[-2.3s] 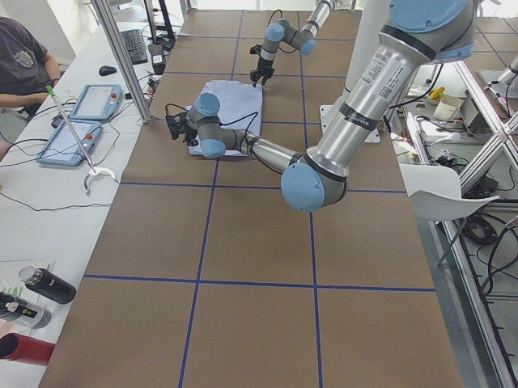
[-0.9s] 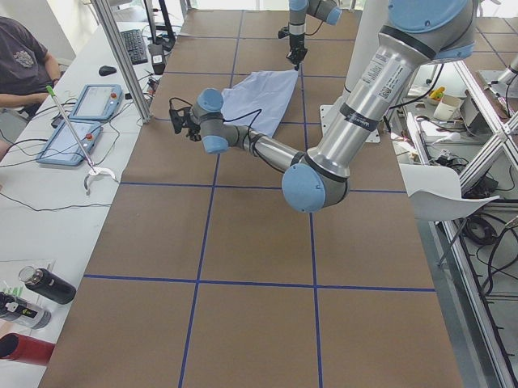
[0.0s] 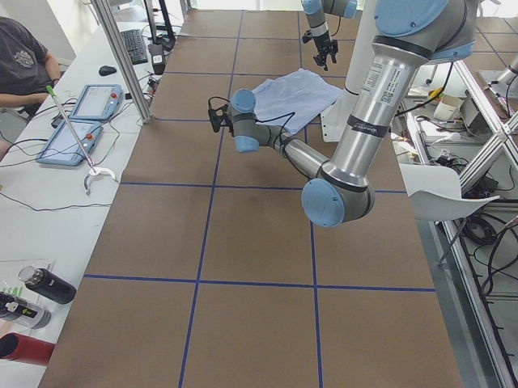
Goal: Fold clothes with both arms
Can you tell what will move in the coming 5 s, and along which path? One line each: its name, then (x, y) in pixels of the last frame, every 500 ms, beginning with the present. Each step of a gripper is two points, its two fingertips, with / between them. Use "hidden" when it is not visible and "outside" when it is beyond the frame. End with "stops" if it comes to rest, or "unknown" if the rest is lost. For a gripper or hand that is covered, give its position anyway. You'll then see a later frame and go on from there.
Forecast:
light blue shirt: (290, 100) (290, 101) (290, 102) (289, 102) (287, 103) (278, 109) (267, 114) (256, 119) (246, 123) stops
robot's left gripper: (230, 131)/(227, 122) (260, 137)/(257, 127) (278, 138)/(275, 129) (280, 139)/(278, 131) (276, 135)/(276, 135) (250, 137)/(250, 137) (200, 140)/(200, 140) (179, 137)/(179, 134) (179, 134)/(179, 124) stops
robot's right gripper: (326, 70)/(334, 64) (278, 70)/(292, 64) (259, 66)/(273, 61) (258, 66)/(271, 61) (258, 67)/(271, 61) (258, 67)/(271, 61) (257, 67)/(270, 62) (250, 72)/(264, 68) (258, 85)/(271, 81) (272, 98)/(284, 94) (280, 104)/(293, 100)

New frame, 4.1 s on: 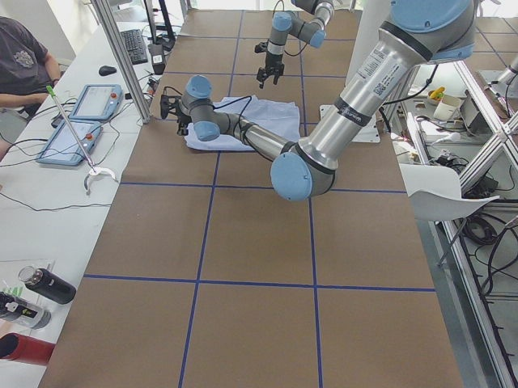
robot's left gripper: (179, 134)/(179, 124) (181, 134)/(181, 124) (181, 135)/(181, 125) (181, 135)/(181, 125) (181, 136)/(181, 125) (181, 138)/(181, 128) (184, 137)/(183, 126) (227, 128)/(225, 117) (283, 136)/(278, 127) (303, 145)/(297, 137) (309, 148)/(303, 140)
robot's right gripper: (261, 87)/(273, 83) (273, 99)/(285, 95) (281, 104)/(294, 100) (284, 106)/(297, 102) (287, 108)/(299, 104) (291, 108)/(295, 107) (293, 106)/(293, 106) (297, 102)/(297, 102) stops

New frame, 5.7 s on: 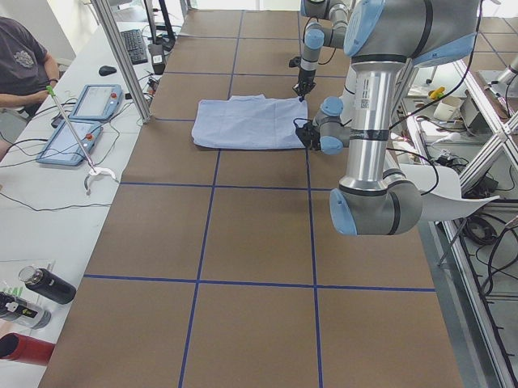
light blue shirt: (250, 123) (250, 123) (250, 122) (244, 121) (236, 120) (229, 120) (223, 121) (219, 121) (215, 121) stops
robot's left gripper: (311, 149)/(306, 142) (309, 146)/(307, 144) (308, 143)/(308, 143) (305, 122)/(305, 122) (263, 104)/(263, 104) (223, 109)/(223, 109) (206, 121)/(206, 121) (194, 131)/(194, 131) (183, 138)/(180, 129) (187, 141)/(184, 122) (189, 155)/(195, 136)
robot's right gripper: (301, 101)/(301, 101) (301, 101)/(301, 101) (301, 100)/(301, 100) (296, 91)/(296, 91) (270, 77)/(270, 77) (240, 77)/(240, 77) (220, 90)/(220, 90) (210, 96)/(210, 95) (192, 89)/(202, 86) (188, 78)/(201, 73) (199, 53)/(208, 47)

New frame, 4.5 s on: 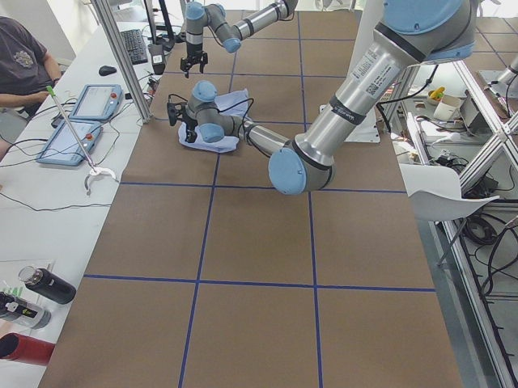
robot's left gripper: (187, 141)/(184, 122) (189, 155)/(195, 137) (186, 174)/(200, 156) (197, 213)/(215, 195) (219, 235)/(233, 212) (217, 232)/(230, 208) (214, 231)/(228, 207) (214, 230)/(228, 207) (217, 232)/(230, 209) stops
robot's right gripper: (188, 78)/(201, 73) (199, 52)/(208, 46) (217, 25)/(222, 19) (244, 13)/(245, 6) (252, 10)/(253, 4) (253, 11)/(254, 4) (254, 11)/(255, 5) (258, 12)/(259, 6) (260, 15)/(261, 8) stops

